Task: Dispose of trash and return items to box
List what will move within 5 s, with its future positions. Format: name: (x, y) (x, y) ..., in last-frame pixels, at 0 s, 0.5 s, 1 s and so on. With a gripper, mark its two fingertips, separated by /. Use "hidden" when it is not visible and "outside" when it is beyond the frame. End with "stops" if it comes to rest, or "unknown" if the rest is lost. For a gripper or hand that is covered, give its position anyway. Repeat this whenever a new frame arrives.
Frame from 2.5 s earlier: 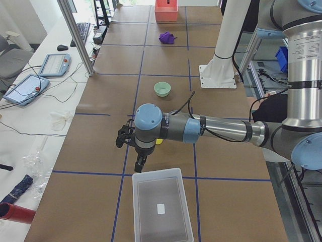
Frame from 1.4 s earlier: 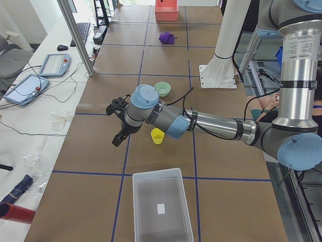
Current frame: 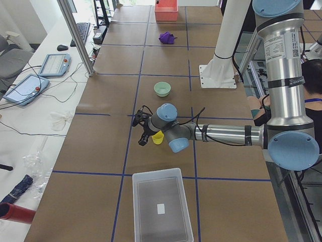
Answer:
yellow cup: (157, 136) (157, 136) (157, 136) (159, 134) (159, 143) (152, 163) (150, 179) (160, 182) (167, 184) (167, 186) (167, 187)
robot's left gripper: (139, 143)/(145, 130) (152, 145)/(155, 134) (156, 143)/(157, 138) (158, 137)/(158, 137) (157, 144)/(157, 144) (143, 167)/(143, 167) (144, 181)/(144, 181) (156, 184)/(156, 184) (163, 185)/(163, 184) (153, 181)/(161, 172) (127, 158)/(139, 146)
robot's right gripper: (158, 5)/(156, 1) (158, 5)/(156, 2) (159, 6)/(157, 2) (159, 6)/(157, 2) (159, 6)/(157, 2) (159, 6)/(157, 2) (159, 6)/(157, 2) (159, 6)/(157, 2) (159, 6)/(157, 2) (158, 6)/(156, 3) (159, 17)/(156, 13)

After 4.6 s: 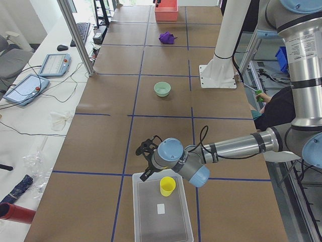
crumpled purple cloth: (167, 38) (167, 38) (167, 38) (167, 38) (165, 30) (163, 19) (161, 8) (159, 4) (163, 8) (166, 11) (166, 11)
robot's left gripper: (146, 177)/(157, 165) (122, 151)/(135, 140) (115, 142)/(129, 131) (115, 141)/(128, 130) (115, 142)/(129, 131) (116, 142)/(129, 131) (115, 141)/(129, 130) (115, 139)/(128, 128) (114, 137)/(127, 125) (119, 116)/(128, 103) (140, 96)/(141, 86)
robot's right gripper: (157, 8)/(155, 5) (160, 21)/(157, 17) (166, 35)/(163, 31) (169, 42)/(166, 37) (166, 38)/(166, 37) (162, 24)/(162, 24) (161, 0)/(161, 0) outside outside outside outside

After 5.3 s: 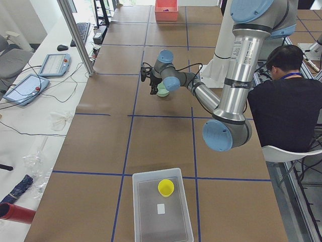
light green bowl: (162, 89) (162, 89) (162, 87) (163, 86) (154, 95) (145, 104) (147, 132) (158, 178) (165, 208) (164, 213) (164, 216)
robot's left gripper: (151, 94)/(151, 86) (162, 97)/(161, 89) (165, 97)/(164, 93) (162, 91)/(162, 90) (147, 90)/(147, 89) (135, 116)/(135, 116) (131, 165)/(131, 165) (151, 203)/(152, 202) (160, 219)/(160, 218) (161, 219)/(162, 218) (153, 215)/(162, 202)

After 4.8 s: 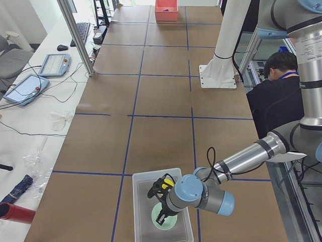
robot's left gripper: (159, 216)/(163, 211) (143, 202)/(154, 186) (138, 167)/(146, 151) (154, 169)/(157, 152) (159, 176)/(161, 158) (158, 175)/(160, 156) (158, 175)/(160, 157) (157, 174)/(160, 156) (157, 174)/(159, 156) stops
robot's right gripper: (163, 1)/outside (162, 1)/outside (162, 2)/outside (163, 2)/outside (167, 3)/outside (167, 4)/(166, 0) (167, 4)/outside (169, 6)/(168, 2) stops

